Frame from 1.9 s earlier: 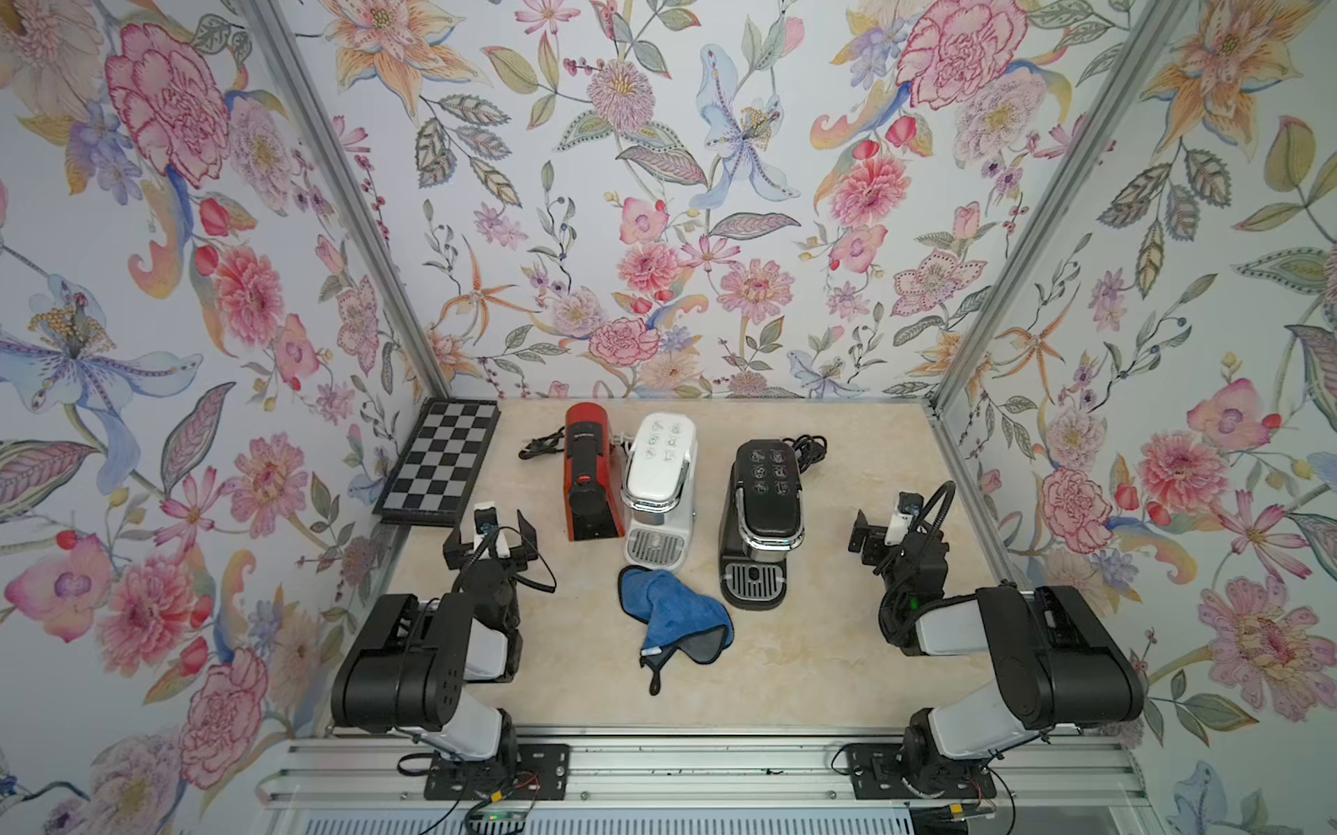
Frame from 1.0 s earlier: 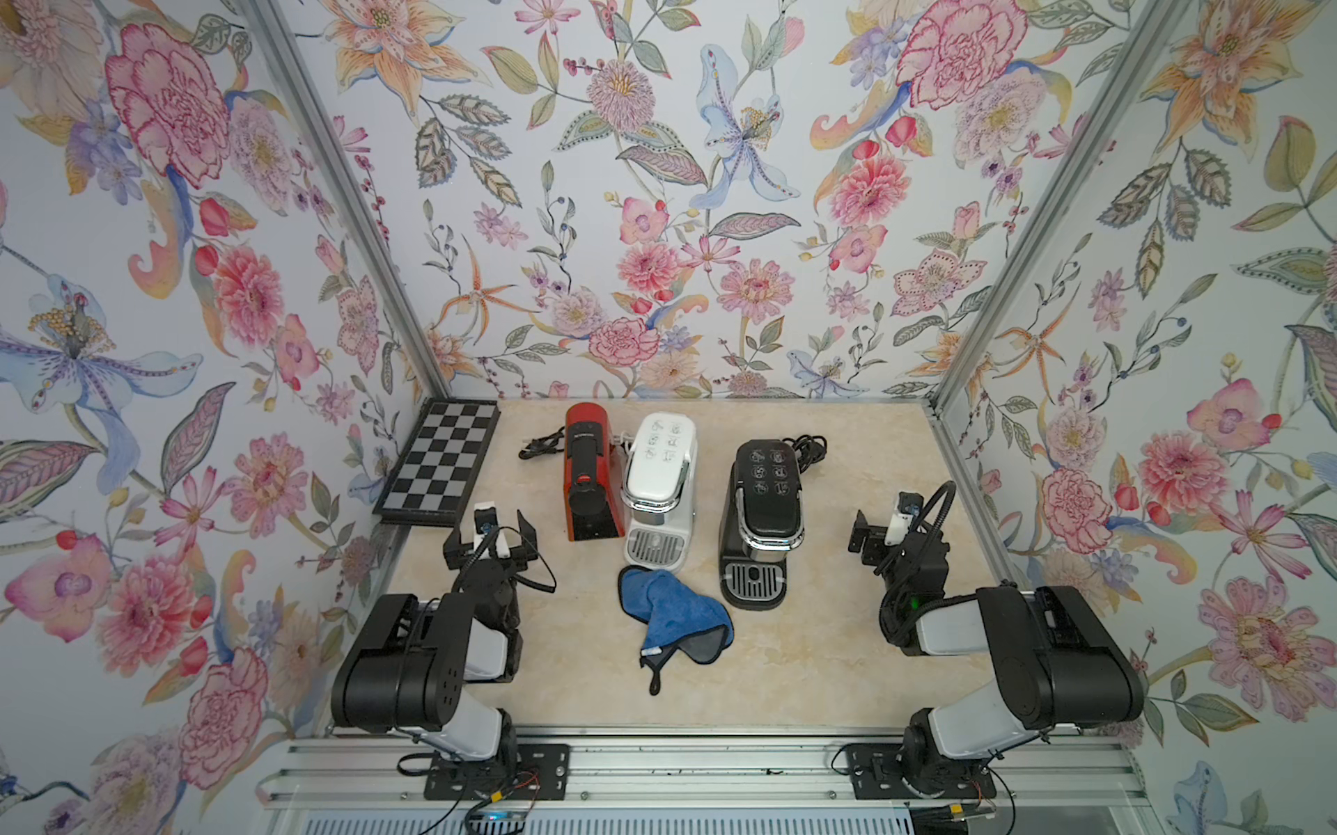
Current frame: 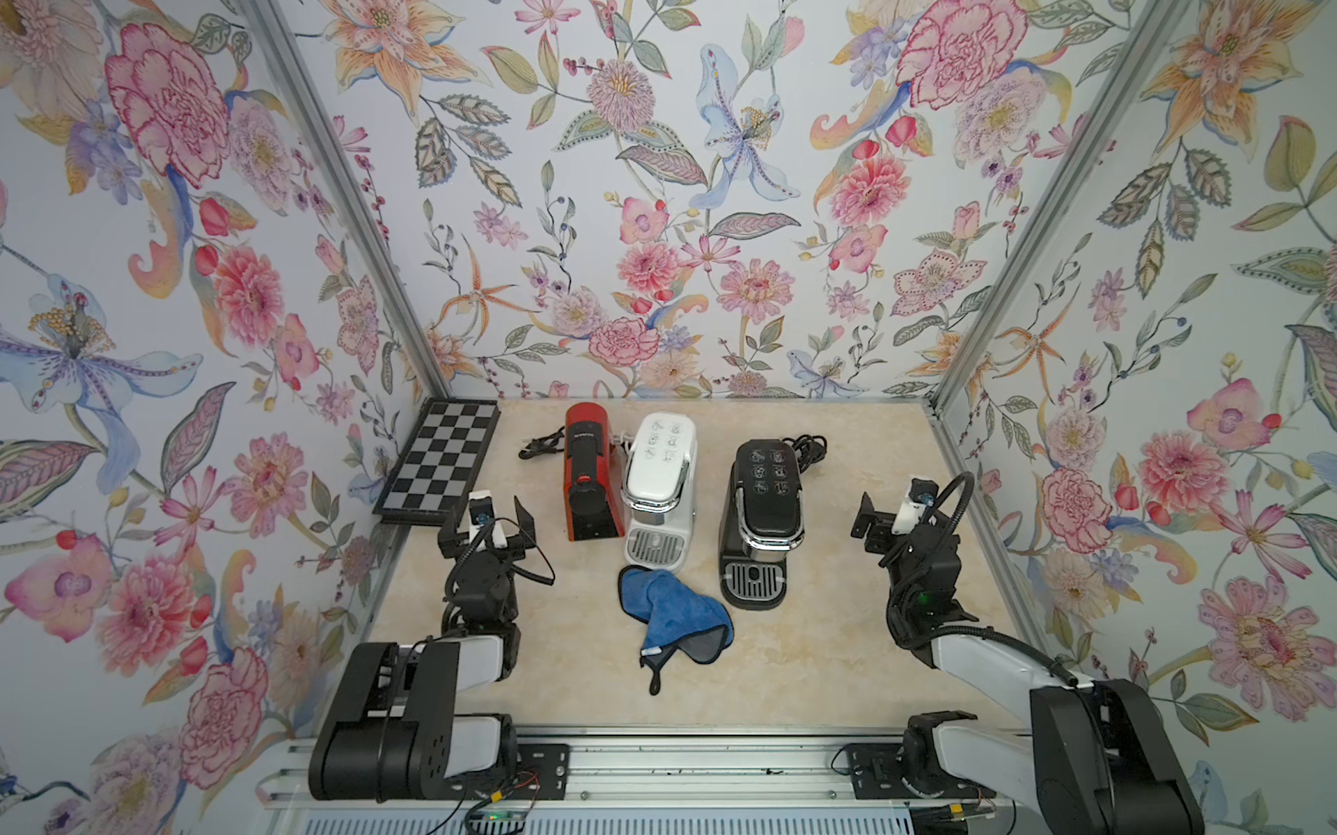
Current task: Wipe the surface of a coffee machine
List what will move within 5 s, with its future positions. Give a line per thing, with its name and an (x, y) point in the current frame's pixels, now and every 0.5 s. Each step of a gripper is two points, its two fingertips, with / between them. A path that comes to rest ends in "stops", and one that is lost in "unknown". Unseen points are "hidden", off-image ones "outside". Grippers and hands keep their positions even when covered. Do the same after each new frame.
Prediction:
blue cleaning cloth: (675, 620) (675, 620) (675, 620) (671, 620) (669, 620) (670, 617) (717, 587) (838, 541) (804, 514) (800, 528) (791, 547)
robot's left gripper: (460, 508)/(516, 500) (459, 508)/(515, 496) (468, 518)/(524, 507) (473, 519)/(527, 509) (476, 519)/(530, 509) (477, 518)/(531, 509) (478, 518)/(532, 509) (541, 517)/(591, 519) (663, 462)/(715, 485) (720, 459)/(769, 484) (727, 465)/(775, 486)
robot's right gripper: (865, 497)/(921, 504) (807, 524)/(856, 525) (708, 613)/(752, 583) (667, 645)/(709, 610) (662, 622)/(706, 592) (670, 611)/(684, 602) (718, 591)/(732, 584) (839, 545)/(850, 546) (799, 516)/(811, 515) (792, 530)/(803, 532) (772, 553)/(783, 556)

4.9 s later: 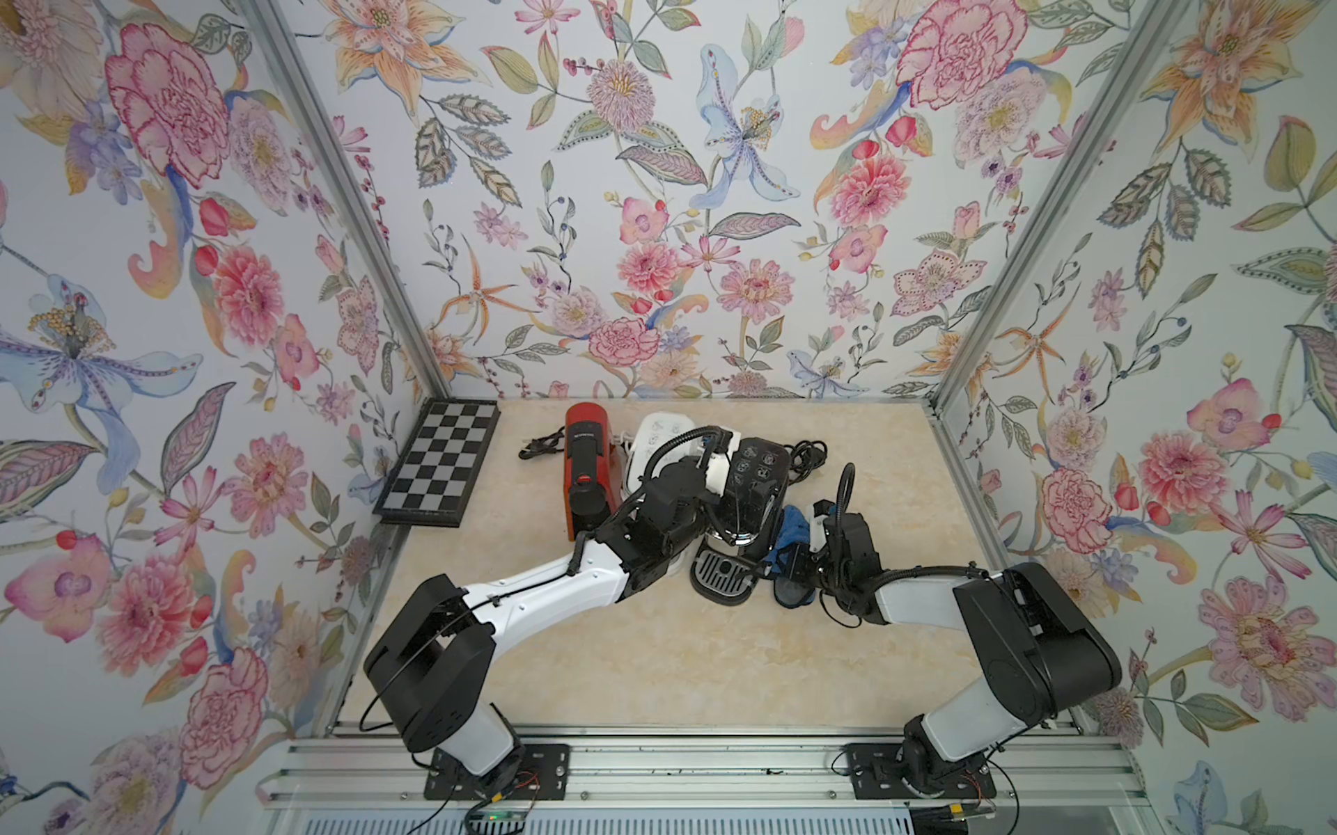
blue cleaning cloth: (790, 553) (798, 524) (781, 548) (764, 572) (763, 576) (786, 551) (788, 550) (756, 572) (761, 571) (783, 554) (805, 529)
robot's left gripper: (727, 464)/(775, 486) (721, 471)/(770, 490) (696, 474)/(745, 492) (713, 478)/(759, 496) (723, 477)/(768, 495) (728, 474)/(773, 491) stops
robot's right gripper: (774, 555)/(785, 558) (778, 527)/(789, 530) (766, 559)/(778, 559) (750, 591)/(762, 590) (749, 564)/(759, 567) (788, 542)/(798, 546) (774, 542)/(785, 545) (742, 575)/(752, 577) (736, 569)/(746, 572) (762, 553)/(772, 556) (784, 520)/(793, 522)

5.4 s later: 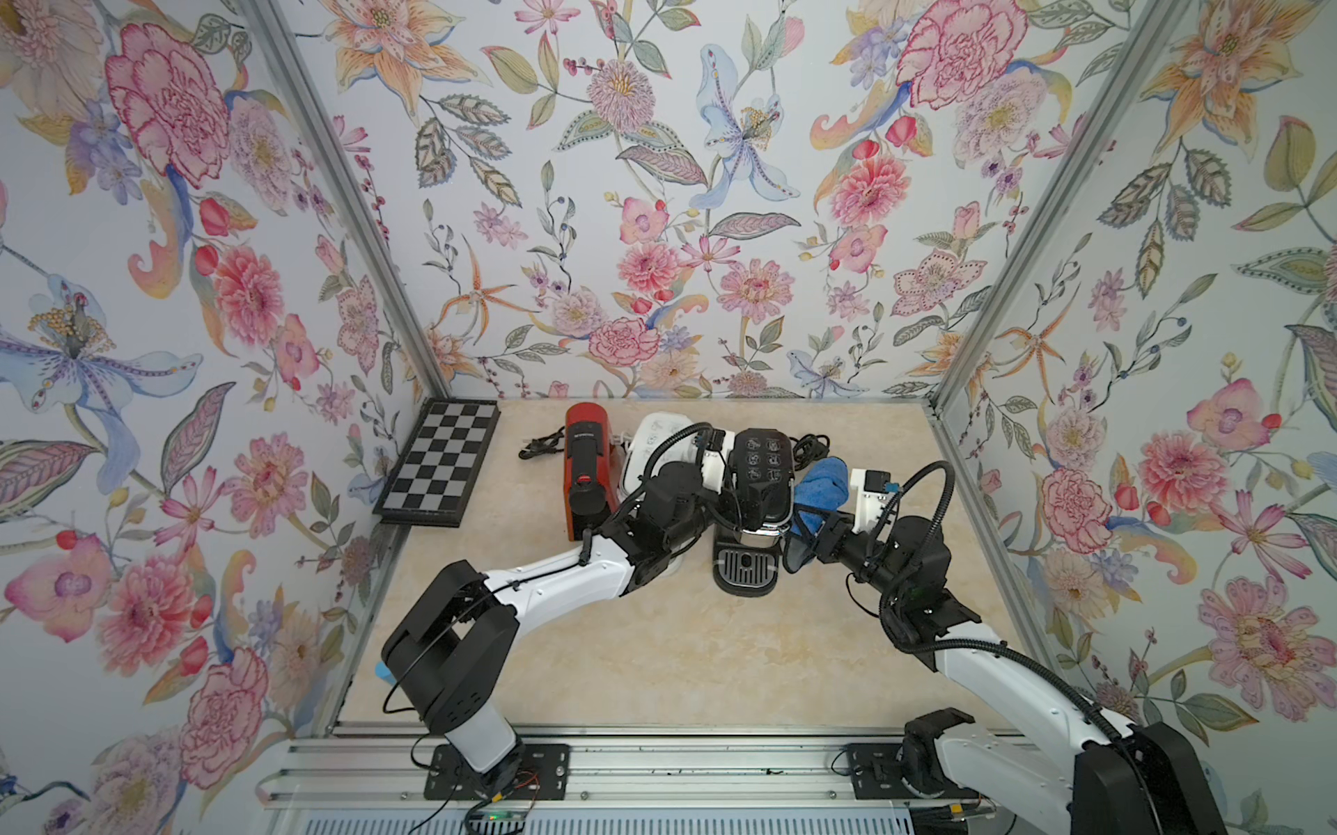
blue cleaning cloth: (817, 507) (814, 520) (815, 518) (816, 463) (778, 463) (771, 427) (764, 403) (757, 414) (752, 430) hidden hidden
robot's left gripper: (734, 472)/(779, 487) (740, 469)/(784, 484) (735, 475)/(779, 490) (736, 475)/(780, 491) (700, 474)/(749, 493) (685, 476)/(736, 493) (683, 479)/(733, 496) (688, 479)/(738, 498) (692, 484)/(742, 504) (708, 493)/(756, 514) (714, 492)/(763, 513)
robot's right gripper: (791, 507)/(801, 507) (780, 540)/(791, 542) (789, 509)/(800, 511) (808, 458)/(820, 456) (750, 473)/(763, 468) (737, 432)/(751, 430) (752, 403)/(764, 403) (749, 411)/(754, 413) (738, 443)/(742, 446) (734, 484)/(740, 486) (738, 492)/(747, 493)

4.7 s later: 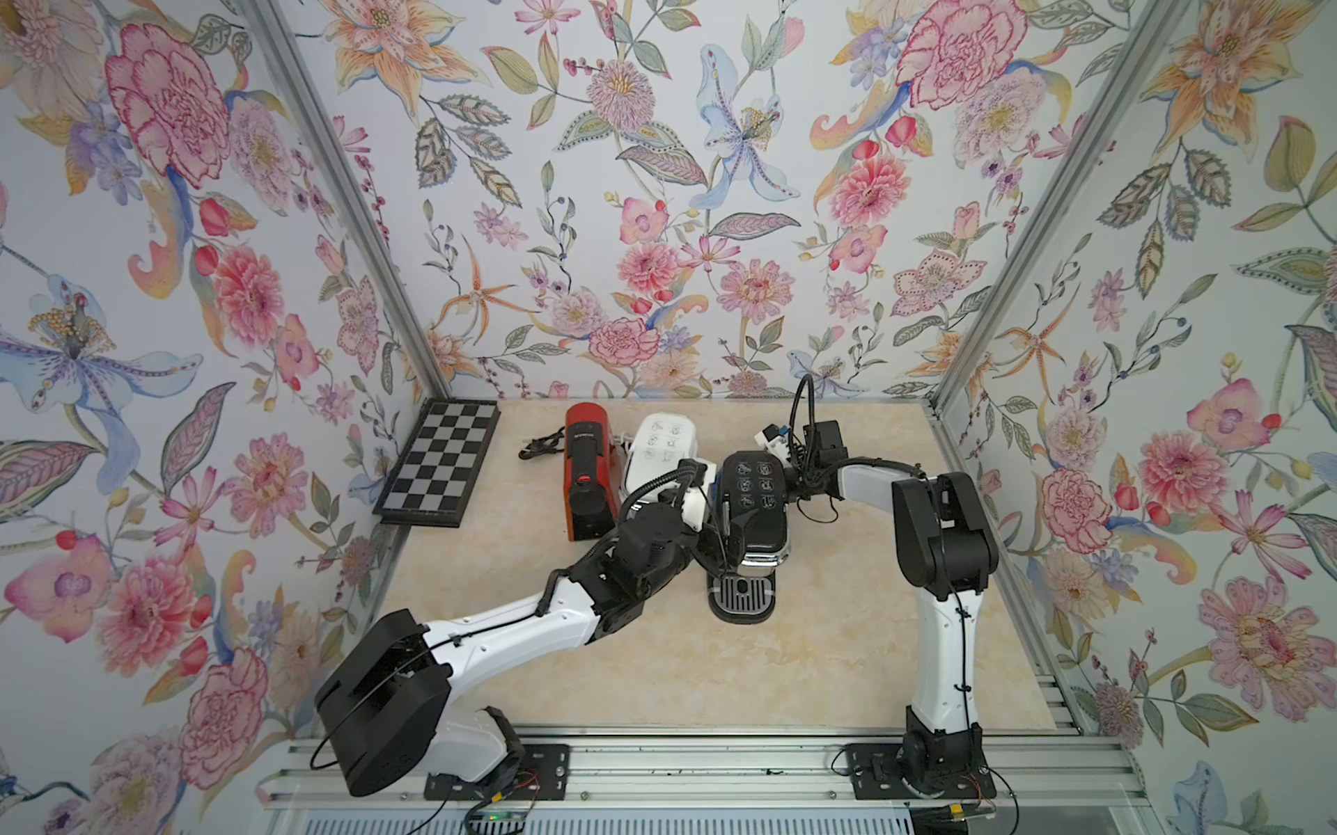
blue cleaning cloth: hidden (769, 474) (779, 466) (781, 447) (768, 440) (725, 468) (702, 483) (701, 486) (704, 493) (699, 515) (696, 545)
black coffee machine: (748, 534) (746, 538) (754, 539) (753, 539) (752, 539) (752, 539) (754, 539) (758, 539) (763, 539) (768, 539) (779, 539)
robot's left gripper: (709, 493)/(758, 514) (721, 494)/(769, 515) (735, 490)/(781, 510) (724, 497)/(771, 515) (687, 500)/(738, 519) (627, 526)/(678, 537) (615, 536)/(667, 547) (617, 537)/(668, 548) (625, 539)/(675, 552) stops
robot's right gripper: (733, 491)/(739, 492) (746, 492)/(757, 492) (772, 474)/(784, 474) (778, 461)/(791, 458) (761, 450)/(777, 444) (707, 504)/(721, 495) (688, 520)/(703, 511) (687, 516)/(701, 510) (690, 521)/(704, 516) (702, 557)/(716, 550) (712, 584)/(725, 578)

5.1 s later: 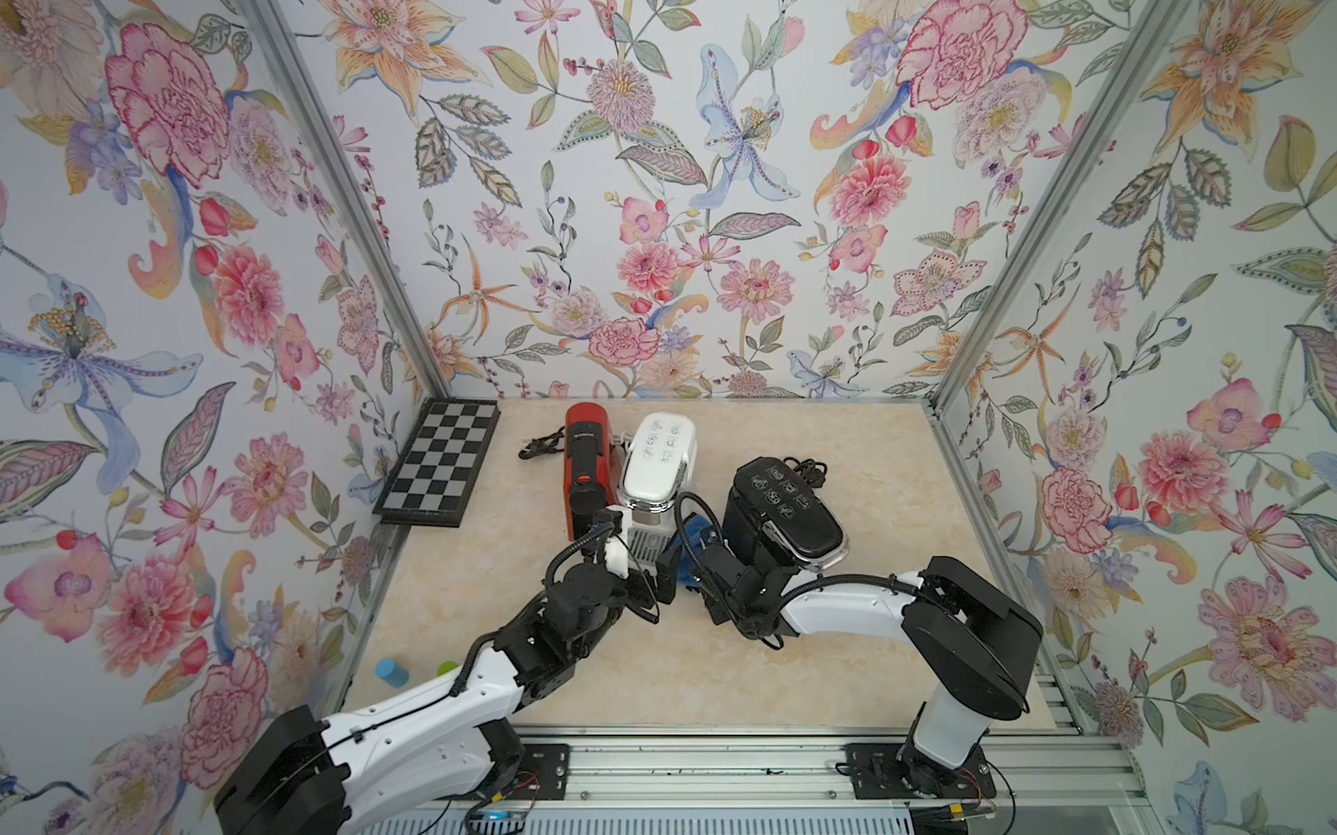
blue cleaning cloth: (696, 551) (698, 526) (710, 561) (716, 578) (719, 583) (723, 587) (723, 524) (739, 495) (756, 474) (846, 463) (867, 468)
robot's left gripper: (631, 534)/(681, 547) (632, 533)/(682, 545) (639, 530)/(688, 542) (639, 530)/(689, 541) (643, 529)/(692, 541) (646, 529)/(695, 541) (651, 531)/(699, 544) (654, 530)/(702, 543) (669, 530)/(717, 543) (728, 543)/(773, 559) (745, 526)/(793, 538)
robot's right gripper: (717, 586)/(730, 581) (721, 547)/(736, 542) (736, 568)/(751, 563) (743, 595)/(757, 590) (739, 542)/(755, 538) (753, 595)/(768, 590) (743, 540)/(759, 535) (761, 509)/(779, 503) (771, 487)/(789, 482) (853, 473)/(872, 474) (866, 478)/(884, 480)

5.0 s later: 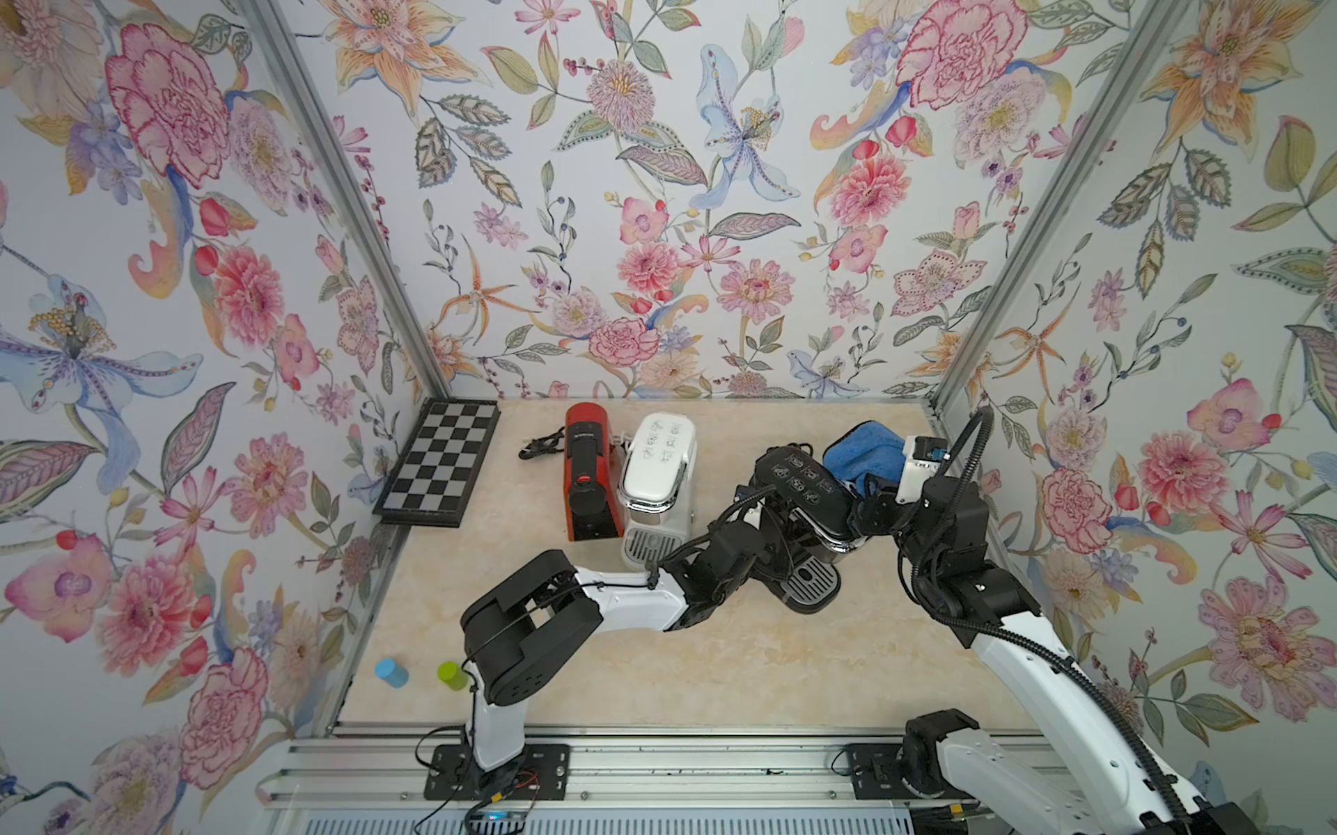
blue cleaning cloth: (867, 468) (880, 465) (872, 464) (786, 440) (679, 459) (635, 451) (650, 416) (645, 427) (628, 439) (650, 429) (631, 455)
black coffee machine: (800, 524) (813, 502) stops
robot's left gripper: (745, 526)/(793, 537) (766, 504)/(811, 515) (767, 504)/(811, 516) (742, 468)/(792, 484) (622, 483)/(674, 486) (565, 505)/(613, 497) (569, 523)/(617, 516) (579, 528)/(626, 523) stops
robot's right gripper: (866, 478)/(884, 480) (876, 479)/(894, 481) (861, 475)/(879, 476) (790, 450)/(808, 446) (678, 473)/(693, 462) (618, 469)/(631, 459) (647, 420)/(661, 414) (638, 445)/(651, 438) (623, 447)/(637, 439) (663, 437)/(677, 431) (626, 465)/(640, 457)

